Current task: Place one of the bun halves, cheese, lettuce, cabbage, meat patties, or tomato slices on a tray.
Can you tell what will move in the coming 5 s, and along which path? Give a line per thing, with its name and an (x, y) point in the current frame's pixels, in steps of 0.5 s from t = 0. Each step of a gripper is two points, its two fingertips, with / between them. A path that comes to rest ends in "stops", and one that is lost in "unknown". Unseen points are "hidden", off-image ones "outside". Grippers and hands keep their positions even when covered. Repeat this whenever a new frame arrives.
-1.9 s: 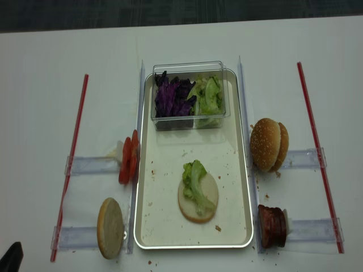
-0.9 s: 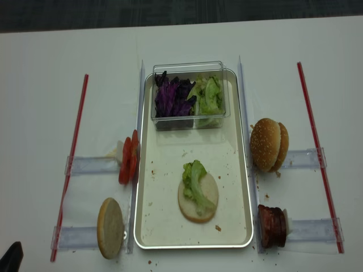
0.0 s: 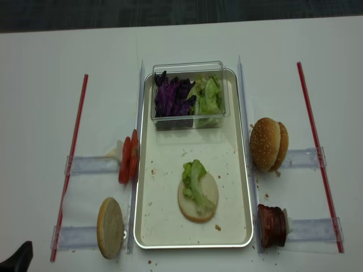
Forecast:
robot's left gripper: outside/(6, 246) outside/(21, 233) outside/(30, 190) (7, 144)/(45, 144) (26, 117)/(60, 118) (35, 111)/(67, 111) (35, 110)/(68, 111) (80, 117)/(112, 121) (107, 125)/(137, 130) (114, 134)/(143, 139) (131, 143)/(158, 148)

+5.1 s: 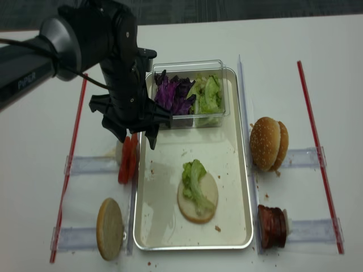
red tomato slice: (133, 155) (133, 155) (133, 155) (133, 155) (133, 155) (131, 155) (130, 155) (131, 153) (131, 150) (137, 129) (134, 119)
robot's left gripper: (134, 144)/(161, 149) (139, 152)/(164, 157) (138, 154)/(161, 159) (135, 153)/(154, 158) (135, 157)/(145, 160) (136, 158)/(138, 159) (135, 158)/(137, 158) (141, 141)/(143, 142) (143, 136)/(145, 136) (142, 128)/(144, 129) (139, 117)/(142, 117)

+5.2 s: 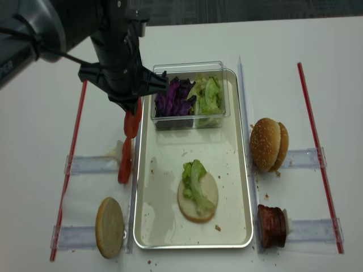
red tomato slice: (133, 115) (135, 133) (144, 151) (160, 164) (187, 185) (194, 169) (197, 174) (200, 180) (201, 183) (201, 184) (199, 186)
robot's left gripper: (140, 114)/(142, 115) (144, 132)/(146, 132) (150, 156)/(152, 156) (177, 164)/(179, 165) (212, 184)/(214, 185) (220, 167)/(222, 167) (229, 172)/(231, 172) (227, 181)/(229, 181) (228, 181)/(229, 181) (226, 182)/(228, 182) (222, 184)/(228, 184)

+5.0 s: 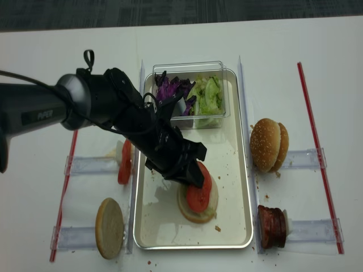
robot's left gripper: (221, 185)/(228, 184) (208, 182)/(215, 183) (201, 178)/(214, 179) (177, 161)/(194, 163) (157, 133)/(178, 137) (134, 120)/(155, 123) (102, 108)/(123, 110) (67, 102)/(88, 102) (62, 104)/(83, 104) (38, 139)/(62, 140) (12, 189)/(38, 190)

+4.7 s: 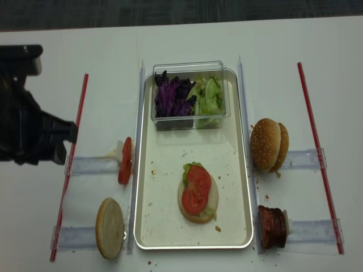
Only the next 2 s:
robot's left gripper: (27, 161)/(51, 162) (1, 204)/(28, 206) outside/(11, 236) outside/(5, 253) outside/(6, 250)

